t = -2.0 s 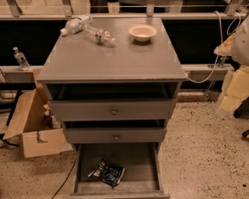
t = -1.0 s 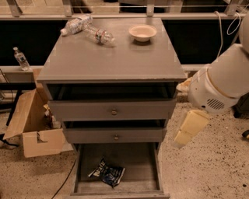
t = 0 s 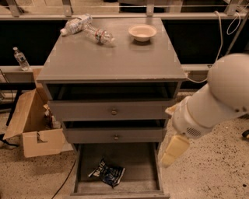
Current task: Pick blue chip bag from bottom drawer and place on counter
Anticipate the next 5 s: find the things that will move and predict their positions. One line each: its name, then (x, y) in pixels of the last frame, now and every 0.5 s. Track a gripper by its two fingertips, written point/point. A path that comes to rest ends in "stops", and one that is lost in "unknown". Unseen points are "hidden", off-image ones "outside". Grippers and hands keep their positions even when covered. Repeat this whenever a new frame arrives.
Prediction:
robot gripper with yellow fingers: (163, 165)/(166, 111) (148, 184)/(152, 132) (139, 187)/(144, 140) (138, 188)/(144, 142) (136, 189)/(142, 147) (133, 191)/(140, 152) (131, 194)/(139, 156) (128, 193)/(132, 158) (124, 191)/(128, 158) (121, 189)/(124, 157) (117, 186)/(121, 156)

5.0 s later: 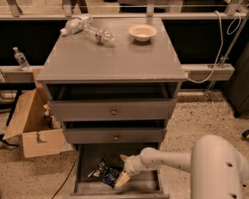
blue chip bag: (108, 173) (108, 173) (108, 173) (108, 173) (108, 173) (108, 171) (108, 169) (115, 163) (114, 162) (114, 161) (111, 158)
robot gripper with yellow fingers: (117, 186)/(121, 156) (114, 185)/(118, 156) (113, 185)/(117, 158) (112, 185)/(116, 160) (109, 184)/(113, 163) (110, 179)/(114, 164) (111, 173)/(115, 166) (119, 168)/(122, 161) (119, 167)/(121, 160) (119, 166)/(121, 159) (119, 163)/(120, 155)

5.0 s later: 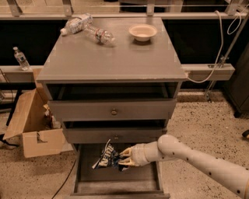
blue chip bag: (111, 158) (111, 155) (109, 146) (108, 131) (110, 120) (115, 104) (126, 69) (123, 65) (117, 52) (112, 43) (110, 42)
robot gripper with yellow fingers: (119, 163)/(120, 155) (118, 159)/(119, 151) (118, 149)/(118, 140) (118, 134)/(118, 124) (121, 124)/(120, 114) (127, 108)/(126, 98) (138, 74)/(139, 63) (135, 69)/(136, 58) (128, 56)/(130, 45) (121, 46)/(123, 36) (118, 45)/(120, 36)

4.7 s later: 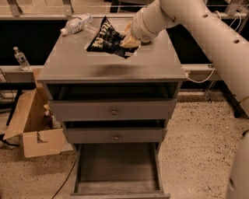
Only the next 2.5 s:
blue chip bag: (111, 42) (109, 42) (110, 52) stops
robot gripper with yellow fingers: (120, 45)/(122, 35) (117, 45)/(119, 36) (115, 51)/(116, 35) (117, 56)/(120, 26) (124, 54)/(128, 16) (130, 51)/(136, 9)

